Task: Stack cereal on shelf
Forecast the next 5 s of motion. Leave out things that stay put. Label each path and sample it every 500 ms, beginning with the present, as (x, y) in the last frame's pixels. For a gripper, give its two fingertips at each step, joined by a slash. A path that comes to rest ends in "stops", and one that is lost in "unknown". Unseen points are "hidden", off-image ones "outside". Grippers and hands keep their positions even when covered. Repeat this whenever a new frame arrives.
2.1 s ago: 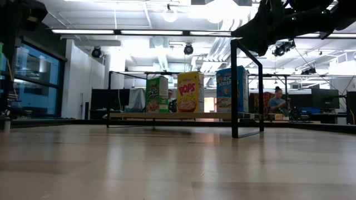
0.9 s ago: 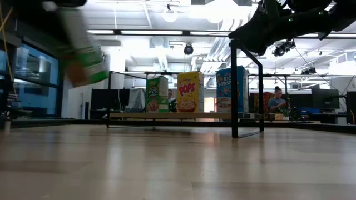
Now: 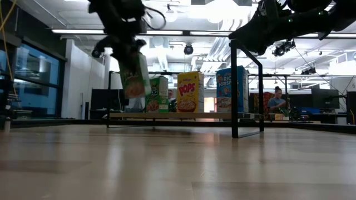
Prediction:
green Apple Jacks cereal box: (134, 75) (140, 89) (142, 91) (144, 93) stops
robot's left gripper: (139, 71)/(135, 72) (145, 84)/(140, 84) (147, 84)/(142, 86) (147, 83)/(139, 86) (144, 66)/(138, 70) (145, 58)/(145, 57) (140, 77)/(140, 77) (136, 94)/(136, 94) (138, 98)/(138, 98) (146, 94)/(146, 94) (151, 96)/(151, 96)

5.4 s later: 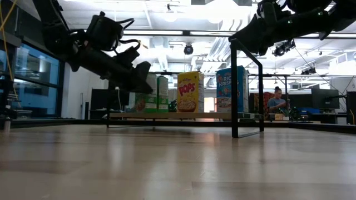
robot's left gripper: (152, 92)/(152, 92) (154, 88)/(154, 88) (137, 79)/(137, 79) (145, 92)/(145, 92) (152, 70)/(152, 70) (135, 29)/(135, 29) (131, 19)/(131, 19) (131, 16)/(131, 16) (132, 21)/(132, 21) stops
robot's right gripper: (228, 40)/(230, 47) (228, 40)/(230, 47) (229, 41)/(230, 48) (228, 40)/(230, 47) (228, 32)/(229, 40) (242, 21)/(244, 32) outside outside outside outside outside

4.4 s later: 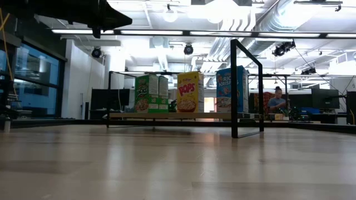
blue Rice Krispies cereal box: hidden hidden hidden hidden hidden hidden (208, 4) (216, 28) (223, 60) (222, 76) (223, 83)
robot's left gripper: (132, 21)/(132, 21) (132, 21)/(132, 21) (132, 22)/(132, 22) (132, 22)/(132, 22) (132, 23)/(132, 23) (131, 20)/(131, 20) (122, 10)/(122, 10) stops
robot's right gripper: outside outside outside outside outside outside outside (227, 29)/(231, 31) (227, 54)/(229, 55) (224, 67)/(226, 68) (224, 74)/(227, 74)

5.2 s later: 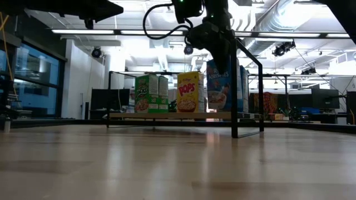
robot's left gripper: (123, 10)/(123, 10) (124, 11)/(124, 11) (124, 11)/(124, 11) (124, 11)/(124, 11) (124, 13)/(124, 13) (124, 16)/(124, 16) (123, 6)/(123, 6) (126, 7)/outside outside outside outside
robot's right gripper: (224, 74)/(227, 74) (224, 73)/(227, 73) (222, 73)/(228, 74) (222, 67)/(228, 68) (221, 34)/(227, 35) (250, 5)/(254, 9) (264, 8)/(266, 18) (259, 7)/(259, 16) (259, 7)/(259, 16) (260, 9)/(260, 17) (261, 13)/(261, 22)

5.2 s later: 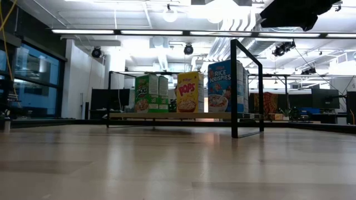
yellow Corn Pops cereal box: hidden hidden hidden hidden hidden (18, 34) (100, 39) (161, 54) (170, 81) (177, 87) (182, 89)
robot's left gripper: outside outside outside outside outside outside (124, 8)/(115, 9) (164, 43)/(160, 43) (175, 74)/(170, 75) (184, 79)/(179, 81) (188, 77)/(181, 80)
robot's right gripper: (261, 16)/(261, 25) (254, 26)/(255, 33) (252, 21)/(253, 29) stops

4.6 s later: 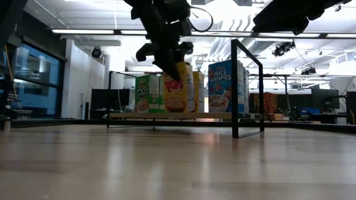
robot's left gripper: (184, 79)/(179, 81) (189, 76)/(182, 80) (182, 77)/(174, 82) (183, 61)/(175, 66) (177, 24)/(173, 26) (163, 65)/(163, 65) (170, 79)/(170, 79) (172, 90)/(172, 90) (173, 91)/(173, 91) (162, 75)/(162, 75) (119, 10)/(119, 10)
robot's right gripper: (253, 22)/(253, 30) (253, 22)/(253, 30) (253, 22)/(253, 30) (250, 26)/(250, 33) stops

